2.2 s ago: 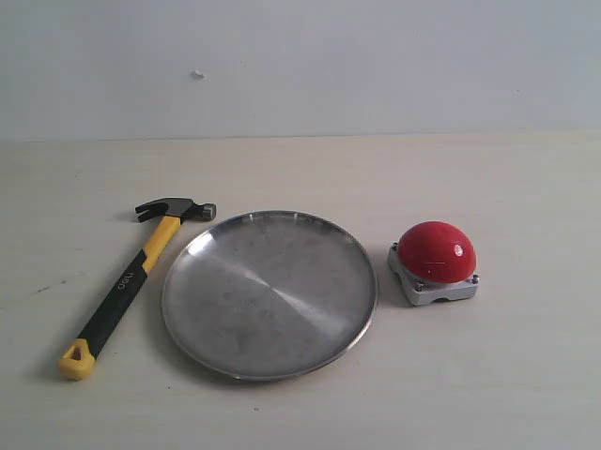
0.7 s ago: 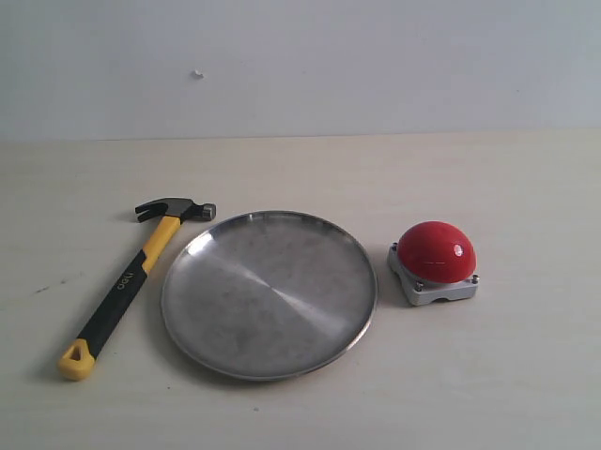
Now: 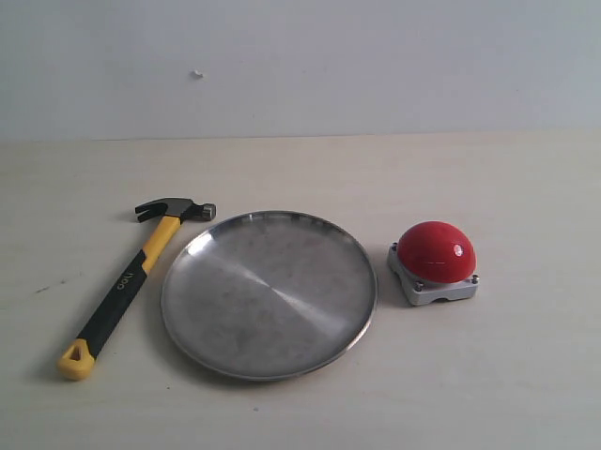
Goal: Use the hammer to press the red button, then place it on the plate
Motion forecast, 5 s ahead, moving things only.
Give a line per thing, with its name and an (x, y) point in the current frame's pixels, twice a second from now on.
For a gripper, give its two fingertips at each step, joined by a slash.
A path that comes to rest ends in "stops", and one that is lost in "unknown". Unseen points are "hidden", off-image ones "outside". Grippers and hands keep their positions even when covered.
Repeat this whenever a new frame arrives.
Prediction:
yellow and black claw hammer: (133, 278) (133, 278) (133, 278) (133, 278) (133, 278) (133, 278) (125, 276) (134, 240) (143, 203) (209, 152) (248, 129)
robot's left gripper: outside (129, 179)/(129, 179) (158, 208)/(160, 208) (151, 211)/(176, 219) (149, 230)/(182, 240) (150, 230)/(183, 241) (155, 233)/(176, 241) (157, 228)/(176, 234) (164, 152)/(185, 155) (217, 94)/(240, 99) (255, 71)/(280, 75)

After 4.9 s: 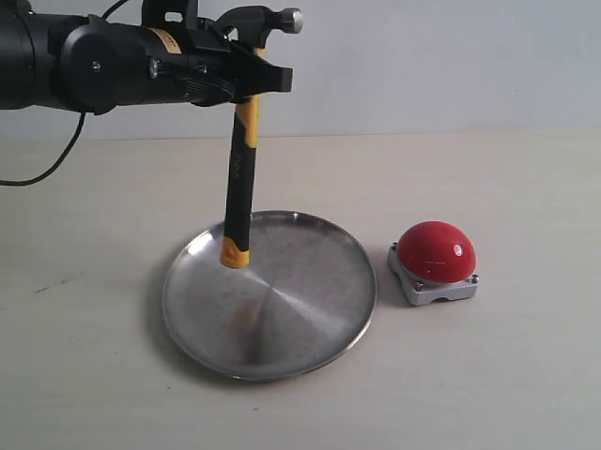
yellow and black claw hammer: (245, 129) (260, 127) (244, 122) (237, 111) (231, 100) (228, 96) (229, 90) (232, 82) (236, 82) (253, 83) (283, 91)
robot's left gripper: (247, 69)/(272, 73) (266, 69)/(292, 75) (232, 65)/(263, 71) (215, 44)/(249, 46) (209, 39)/(242, 40) (203, 37)/(237, 36) (205, 31)/(239, 30) (204, 23)/(238, 22) (217, 22)/(251, 22) (223, 26)/(257, 26) (264, 20)/(299, 22)
robot's right gripper: outside outside outside outside outside outside outside (452, 136)/(452, 136) (279, 236)/(297, 188) (258, 181)/(285, 140) (259, 190)/(286, 155)

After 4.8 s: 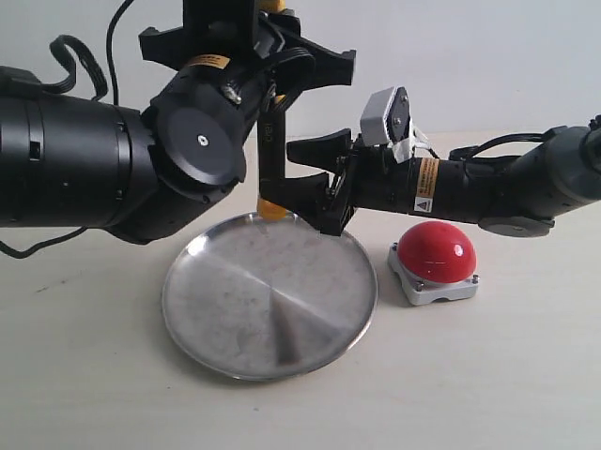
yellow and black claw hammer: (272, 84) (299, 101) (302, 101) (309, 99) (319, 100) (334, 101) (342, 98) (340, 93) (337, 94) (324, 84) (311, 81)
robot's left gripper: (253, 17)/(288, 20) (278, 36)/(312, 35) (284, 32)/(318, 30) (307, 21)/(342, 24) (312, 9)/(358, 17) outside/(372, 12) outside/(247, 9) (126, 74)/(196, 106) (186, 39)/(213, 46) (193, 62)/(208, 78) (200, 73)/(215, 102)
robot's right gripper: (259, 189)/(286, 152) (258, 183)/(286, 150) (265, 170)/(275, 160) (261, 167)/(270, 158) (262, 168)/(272, 160) (273, 163)/(284, 160) (294, 155)/(308, 154) (292, 153)/(306, 151) (292, 153)/(306, 151) (276, 151)/(289, 148) (254, 152)/(263, 147)

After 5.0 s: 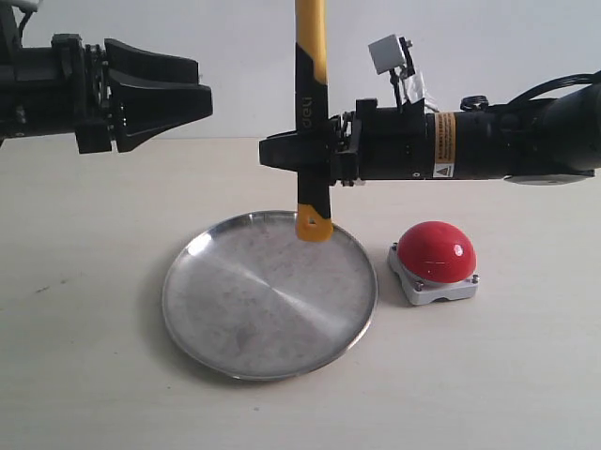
yellow and black claw hammer: (311, 81) (271, 93) (243, 97) (248, 98) (243, 98) (245, 106) (236, 93) (233, 88) (227, 81) (241, 67) (262, 58)
robot's left gripper: (200, 73)/(215, 102) (229, 85)/(243, 116) (249, 92)/(262, 125) (284, 94)/(299, 129) (287, 99)/(293, 112) (290, 114)/(295, 126) (273, 92)/(281, 105) (279, 88)/(285, 101) (250, 67)/(266, 108) (283, 21)/(306, 64) (310, 23)/(338, 68)
robot's right gripper: (254, 152)/(263, 147) (245, 176)/(253, 166) (210, 200)/(217, 186) (208, 195)/(216, 181) (204, 202)/(210, 186) (198, 180)/(211, 160) (194, 170)/(211, 145) (199, 205)/(205, 187) (202, 186)/(209, 174) (213, 148)/(221, 136) (213, 154)/(220, 140)

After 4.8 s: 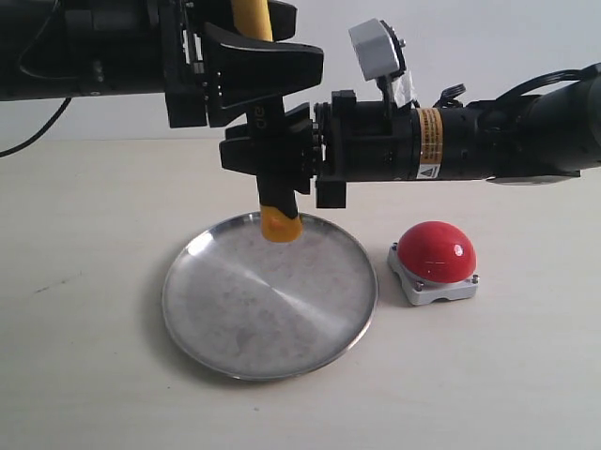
yellow and black claw hammer: (259, 58) (267, 58) (284, 62) (303, 66) (309, 69) (307, 70) (305, 72) (304, 70) (289, 63) (266, 63) (260, 79)
robot's left gripper: (304, 21)/(331, 67) (315, 36)/(341, 80) (327, 75)/(349, 118) (332, 72)/(354, 116) (362, 92)/(376, 121) (362, 92)/(375, 119) (338, 78)/(345, 93) (334, 79)/(340, 95) (316, 62)/(324, 80) (290, 62)/(301, 77) (279, 78)/(294, 85)
robot's right gripper: (213, 154)/(220, 141) (218, 153)/(225, 139) (251, 139)/(258, 127) (247, 134)/(255, 121) (221, 156)/(229, 140) (221, 157)/(228, 141) (216, 156)/(225, 138) (215, 148)/(238, 116) (215, 139)/(239, 106) (310, 142)/(336, 119) (427, 133)/(444, 130)

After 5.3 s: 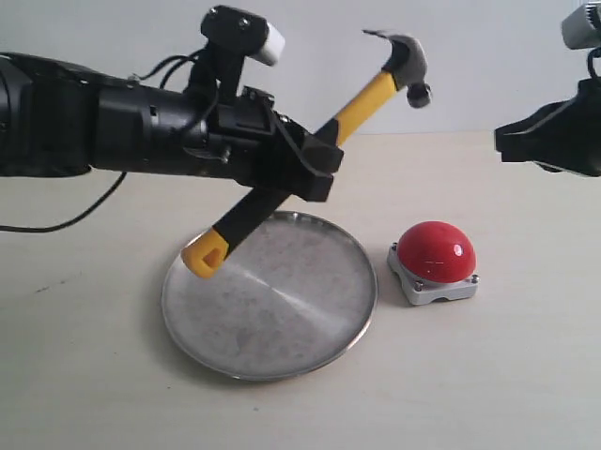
yellow and black claw hammer: (324, 143) (338, 228) (352, 191) (347, 225) (343, 160) (233, 159) (193, 164) (207, 166) (206, 177) (213, 189) (253, 235)
robot's left gripper: (327, 150)/(344, 160) (351, 228)/(367, 239) (363, 195)/(379, 208) (366, 184)/(382, 197) (356, 196)/(372, 207) (254, 161)/(269, 167) (202, 158)/(216, 162) (221, 159)/(234, 164) (269, 169)/(287, 178) (236, 170)/(257, 175) (274, 221)/(289, 222)
robot's right gripper: (504, 135)/(504, 135) outside outside outside outside outside outside stops

